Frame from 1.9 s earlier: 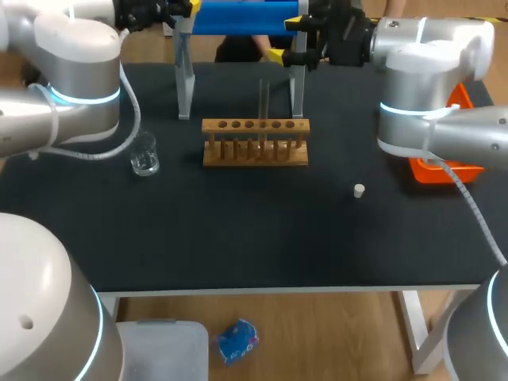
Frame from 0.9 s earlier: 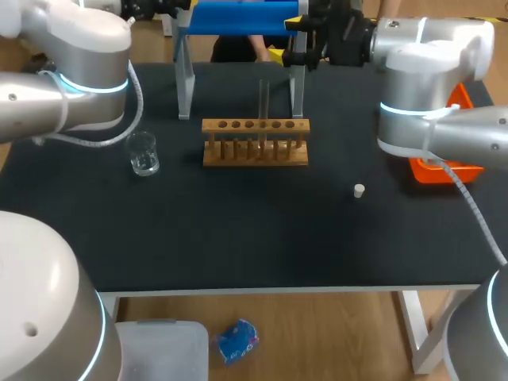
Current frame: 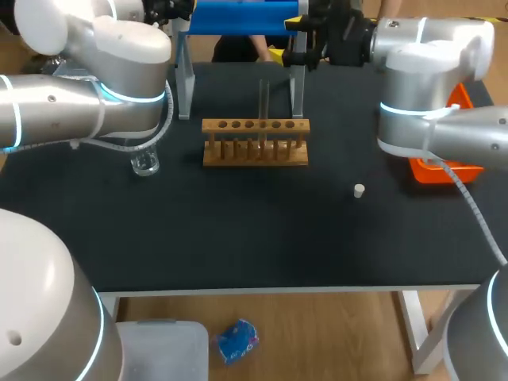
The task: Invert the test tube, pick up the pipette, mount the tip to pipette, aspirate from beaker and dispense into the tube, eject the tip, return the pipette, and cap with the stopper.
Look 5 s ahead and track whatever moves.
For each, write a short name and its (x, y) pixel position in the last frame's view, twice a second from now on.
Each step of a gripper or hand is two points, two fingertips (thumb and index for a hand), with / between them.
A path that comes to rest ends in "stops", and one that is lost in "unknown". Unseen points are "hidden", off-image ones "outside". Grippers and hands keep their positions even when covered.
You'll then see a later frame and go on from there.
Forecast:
robot's left gripper: outside outside (186, 2)/(196, 4) (188, 7)/(198, 9) (190, 14)/(201, 15) (190, 14)/(201, 14) (191, 20)/(201, 21) (191, 25)/(201, 26) (182, 24)/(213, 25) (179, 2)/(217, 9) outside/(206, 18)

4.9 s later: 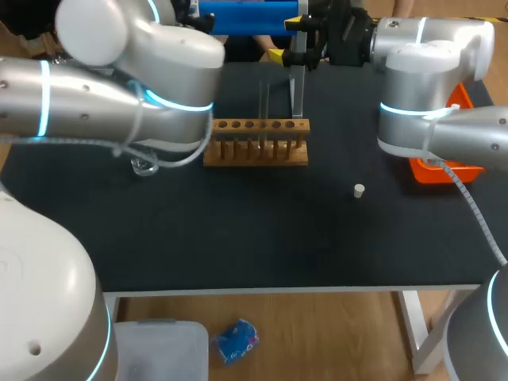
robot's left gripper: outside/(209, 16) (182, 8)/(211, 30) (196, 47)/(216, 72) (216, 58)/(232, 86) stops
robot's right gripper: (268, 51)/(281, 26) (268, 51)/(281, 26) (268, 51)/(281, 26) (268, 51)/(281, 26) (269, 49)/(282, 23) (306, 94)/(316, 64) (335, 95)/(342, 64) (357, 129)/(364, 100) (375, 160)/(380, 128) (371, 176)/(377, 147) (362, 192)/(372, 162)

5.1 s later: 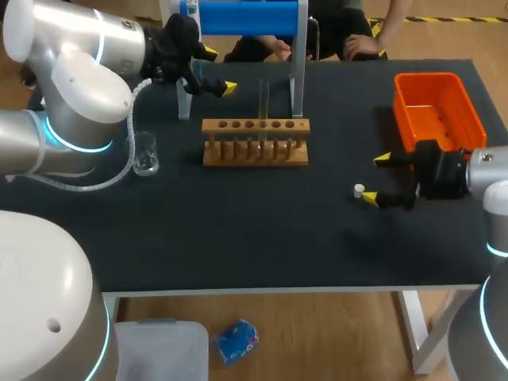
small white stopper: (359, 190) (359, 190) (359, 190) (359, 190) (359, 190) (359, 190) (359, 190) (357, 173) (358, 147) (354, 120) (324, 89)
robot's right gripper: (361, 195)/(372, 166) (358, 203)/(368, 175) (354, 204)/(363, 181) (352, 201)/(361, 178) (352, 196)/(357, 183) (351, 195)/(355, 183) (352, 191)/(354, 185) (351, 174)/(353, 169) (347, 126)/(350, 120) (353, 125)/(356, 119) (321, 90)/(323, 84)

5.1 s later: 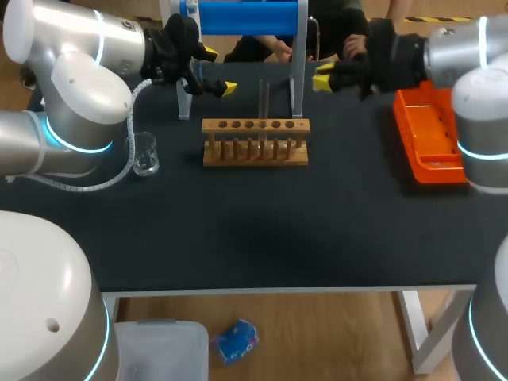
small white stopper: (318, 83) (293, 73) (284, 74) (274, 74) (265, 74) (264, 79) stops
hand on the left: (291, 50)/(290, 59) (291, 50)/(290, 59) (291, 43)/(290, 52) stops
robot's right gripper: (312, 81)/(314, 76) (286, 71)/(289, 66) (281, 72)/(283, 67) (264, 70)/(266, 65) (256, 73)/(258, 68) (256, 78)/(258, 73) (259, 76)/(261, 71) (258, 75)/(260, 70) (259, 80)/(261, 75) (260, 75)/(262, 70) (259, 79)/(261, 74)

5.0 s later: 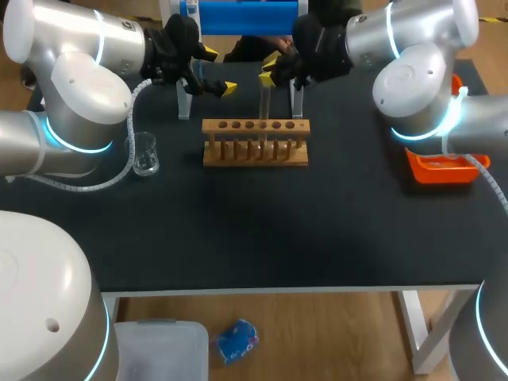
small white stopper: (265, 80) (266, 77) (265, 78) (265, 78) (265, 78) (266, 80) (266, 79) (266, 77) (266, 68) (267, 73) (266, 76)
robot's right gripper: (259, 79)/(261, 74) (259, 75)/(262, 70) (258, 77)/(260, 72) (259, 75)/(261, 71) (259, 78)/(262, 73) (261, 79)/(263, 75) (261, 77)/(263, 73) (260, 77)/(262, 72) (259, 61)/(261, 57) (261, 70)/(263, 65) (260, 75)/(263, 71)

